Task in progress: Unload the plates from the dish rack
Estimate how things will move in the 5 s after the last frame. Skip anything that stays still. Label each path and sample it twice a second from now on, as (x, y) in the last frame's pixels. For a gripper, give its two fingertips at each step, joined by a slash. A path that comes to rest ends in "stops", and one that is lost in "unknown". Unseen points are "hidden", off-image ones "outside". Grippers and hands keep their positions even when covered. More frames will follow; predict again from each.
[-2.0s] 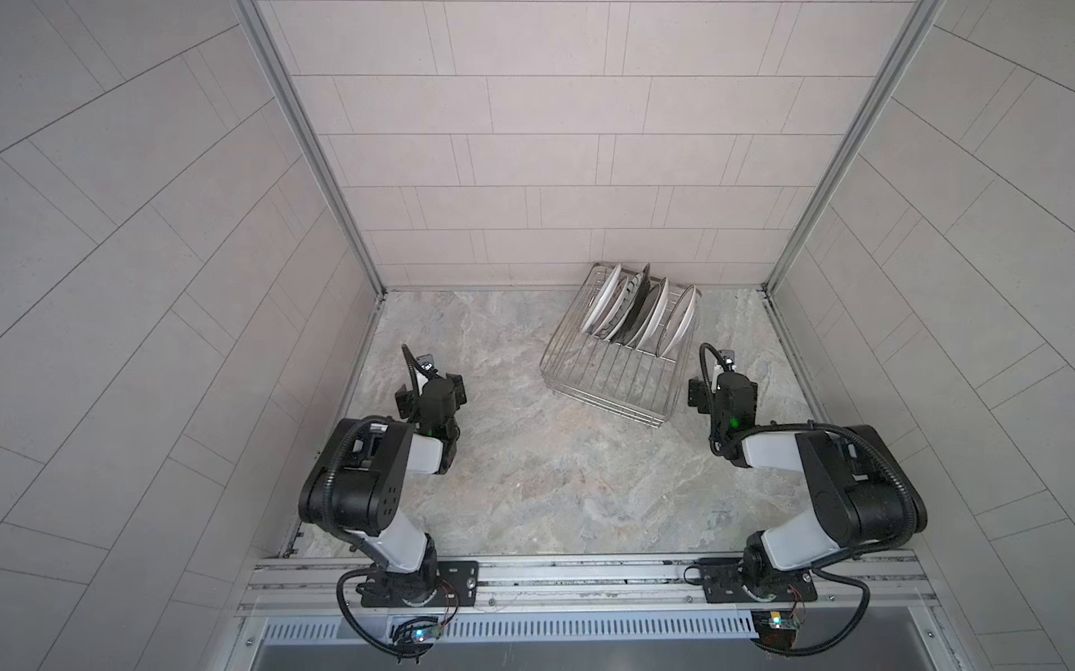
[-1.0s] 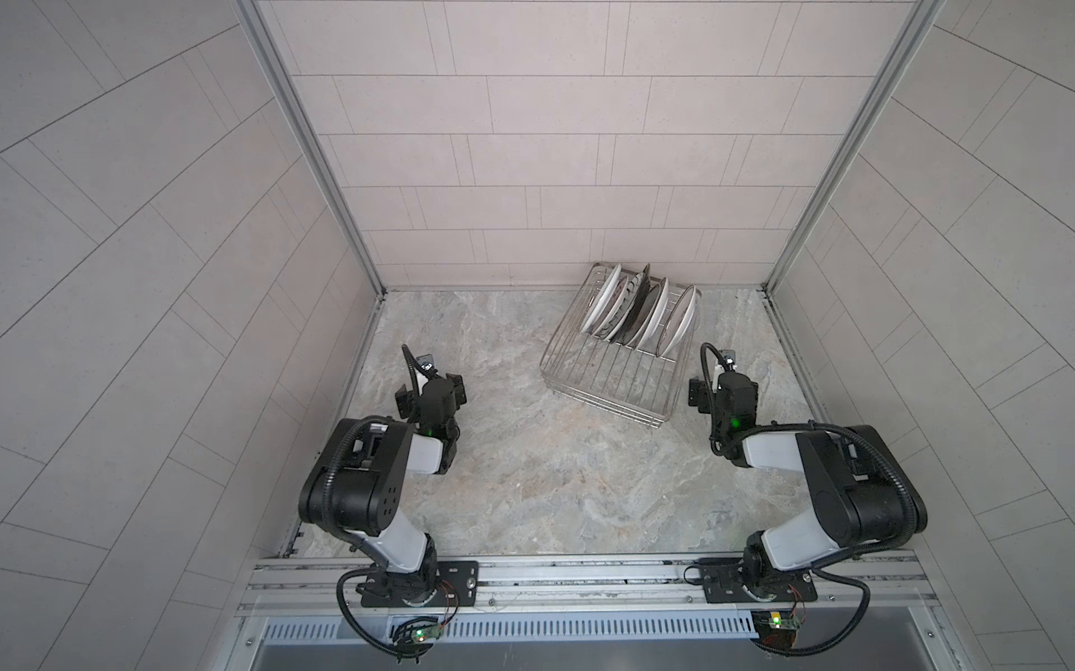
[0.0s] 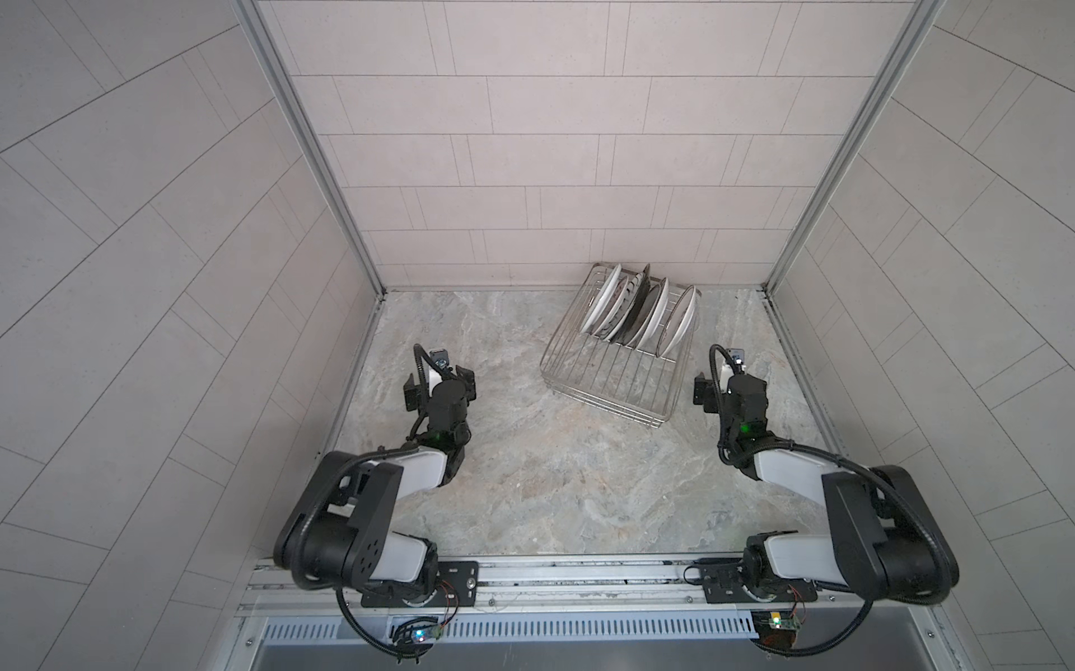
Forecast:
left gripper: (412, 374)/(462, 366) (388, 386)/(442, 369) (445, 361)/(487, 349) (483, 345)/(522, 341) (504, 346)/(544, 343) stops
right gripper: (699, 374)/(752, 377) (726, 362)/(774, 369) (731, 347)/(774, 359) (652, 301)/(692, 307) (616, 293)/(654, 291) (609, 296)/(644, 291) (609, 296)/(640, 293) (610, 292)/(633, 292) (618, 293)/(632, 295) stops

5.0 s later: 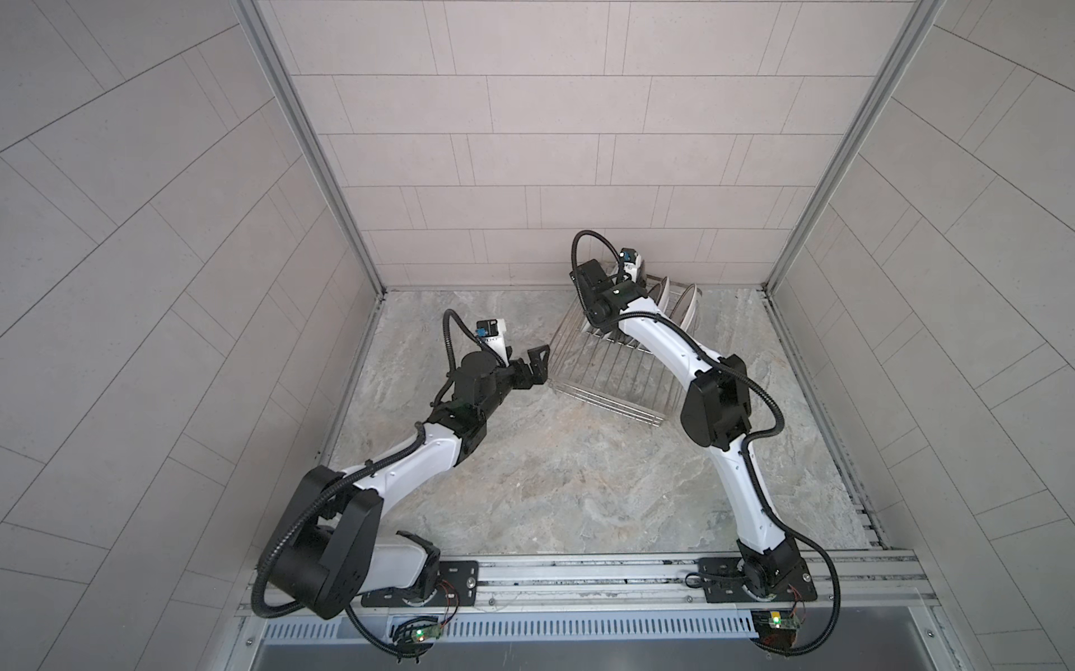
dark-rimmed cream plate: (630, 302) (628, 294) (636, 310) (646, 333) (651, 348) (636, 338) (616, 341) (602, 348) (599, 349) (598, 351) (593, 359)
left gripper: (511, 347)/(549, 346) (509, 347)/(548, 346) (512, 348)/(549, 346) (515, 348)/(550, 346) (520, 351)/(554, 348) (535, 357)/(567, 353) (555, 344)/(575, 338) (564, 347)/(572, 343) (564, 351)/(569, 346) (561, 352)/(566, 347) (556, 361)/(561, 356)
right gripper: (623, 295)/(630, 297) (619, 292)/(626, 294) (636, 311)/(642, 314) (659, 335)/(664, 339) (676, 350)/(681, 356) (668, 336)/(673, 342) (648, 338)/(653, 343) (634, 342)/(639, 347) (630, 342)/(636, 347) stops

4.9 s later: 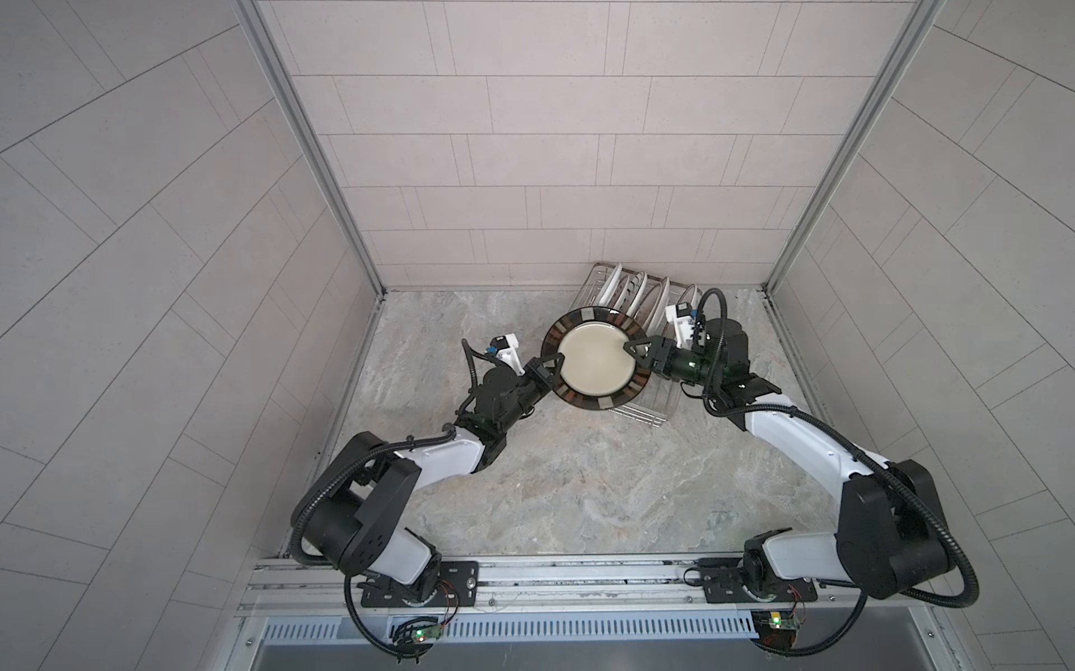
dark-rimmed cream plate: (596, 357) (584, 364) (558, 356) (503, 354) (471, 363) (465, 361) (461, 358) (454, 349) stops
left gripper: (559, 359)/(564, 354) (548, 365)/(552, 360) (523, 361)/(526, 356) (471, 367)/(474, 362) (442, 380)/(445, 375) (439, 375)/(442, 370) (437, 369)/(441, 364) (433, 358)/(436, 352) (430, 355)/(435, 350) (424, 354)/(442, 353) (416, 357)/(441, 357)
right gripper: (623, 346)/(628, 351) (633, 341)/(647, 358) (644, 344)/(658, 373) (600, 360)/(616, 394) (548, 364)/(564, 397) (531, 363)/(546, 395) (516, 363)/(530, 393) (510, 360)/(523, 389) (505, 361)/(519, 390) (503, 361)/(516, 390) (518, 359)/(533, 389)

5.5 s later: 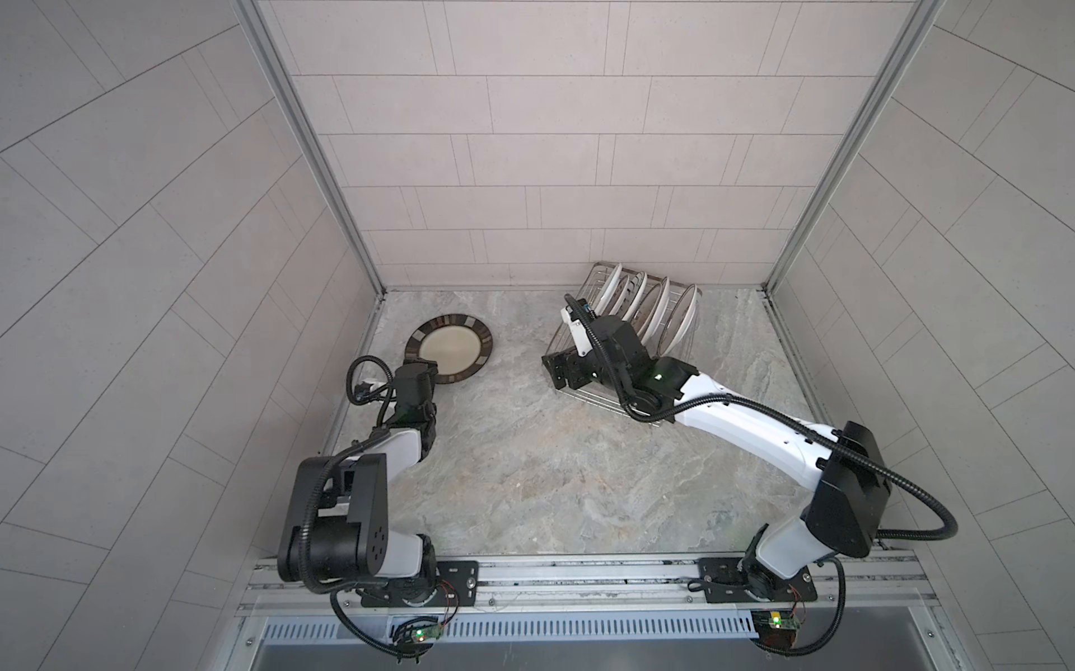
wire dish rack: (620, 342) (620, 342) (620, 342) (620, 342) (620, 342) (625, 343) (631, 344) (636, 344) (642, 344) stops
left gripper: (408, 362)/(435, 362) (432, 358)/(470, 350) (478, 355)/(519, 349) (504, 359)/(543, 356) (512, 360)/(550, 356) (514, 358)/(553, 355) (513, 357)/(552, 353) (517, 349)/(554, 346) (526, 335)/(559, 335) (534, 320)/(564, 324) (524, 329)/(555, 331)
right gripper: (541, 357)/(558, 389) (579, 342)/(587, 375) (609, 309)/(632, 324) (613, 298)/(644, 303) (614, 296)/(641, 299) (618, 294)/(633, 297) (623, 294)/(631, 295) (628, 294)/(635, 295) (633, 294)/(640, 294) (638, 294)/(645, 294) (629, 294)/(636, 294)

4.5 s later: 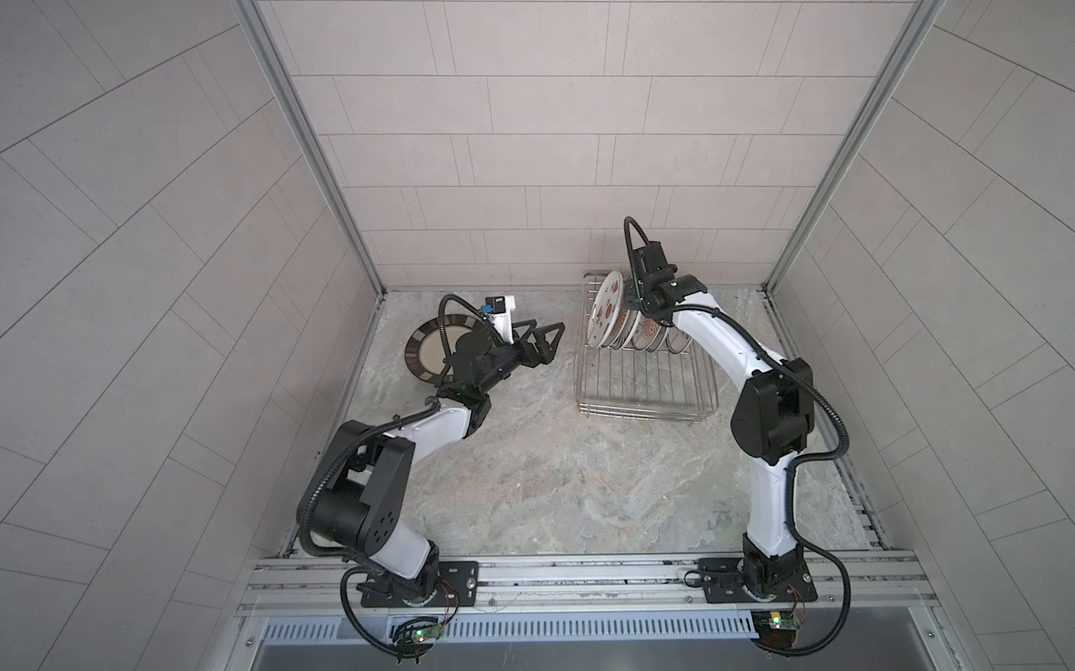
white plate with blue stripes: (637, 310) (632, 310) (632, 310) (633, 310) (635, 310) (634, 310) (633, 310) (630, 310) (631, 308) (647, 306) (665, 315)
left gripper: (534, 320)/(564, 324) (524, 329)/(555, 331) (528, 334)/(560, 336) (534, 337)/(566, 341) (532, 335)/(564, 339) (531, 339)/(564, 341) (529, 342)/(563, 344) (526, 344)/(560, 346) (523, 346)/(556, 348) stops
right gripper: (638, 294)/(645, 294) (629, 294)/(636, 294) (631, 294)/(637, 294) (633, 294)/(640, 294) (635, 294)/(642, 294) (633, 294)/(640, 294) (632, 295)/(638, 295) (625, 295)/(632, 295) (625, 296)/(632, 296) (645, 302)/(652, 302) (672, 317)/(677, 322)

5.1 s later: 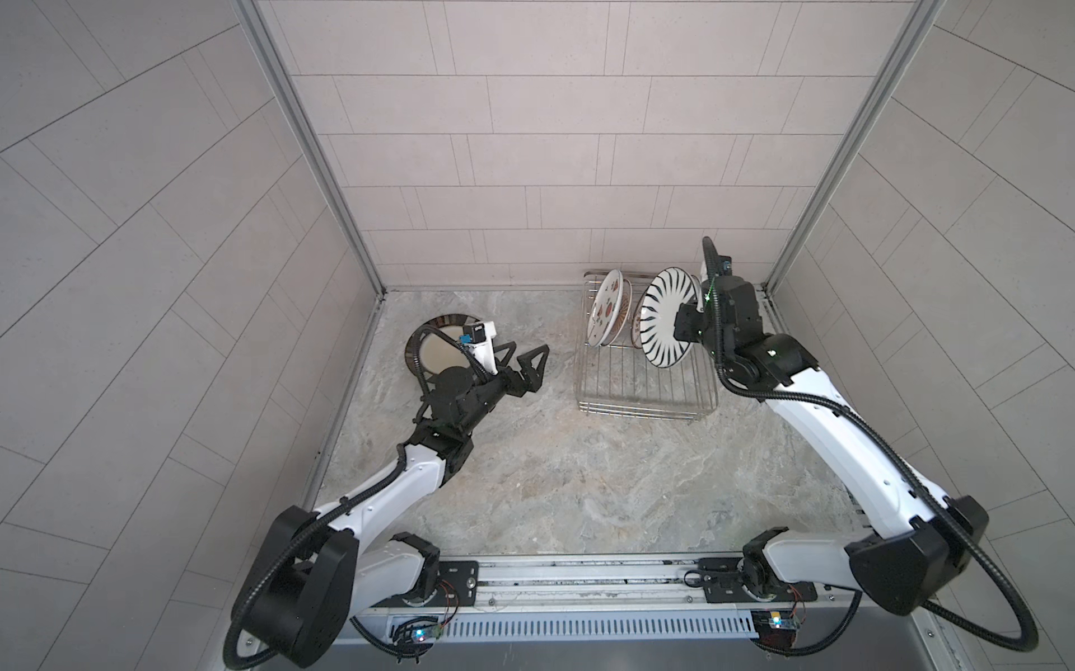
white plate with blue stripes: (669, 317) (659, 329) (649, 340) (636, 349) (616, 354) (597, 359) (592, 365) (577, 361) (535, 352) (475, 352) (455, 359)
left gripper: (514, 342)/(549, 346) (518, 349)/(551, 351) (522, 355)/(553, 357) (527, 359)/(555, 360) (534, 359)/(555, 357) (541, 359)/(556, 355) (548, 362)/(556, 357) (536, 361)/(541, 356) (496, 359)/(501, 354) (442, 367)/(445, 362) (427, 374)/(432, 369)
right gripper: (677, 320)/(682, 325) (675, 328)/(681, 334) (673, 336)/(679, 343) (664, 341)/(670, 350) (644, 344)/(650, 351) (624, 346)/(630, 353) (607, 350)/(624, 368) (602, 355)/(626, 389) (584, 366)/(607, 405) (527, 376)/(553, 411) (489, 379)/(511, 408)

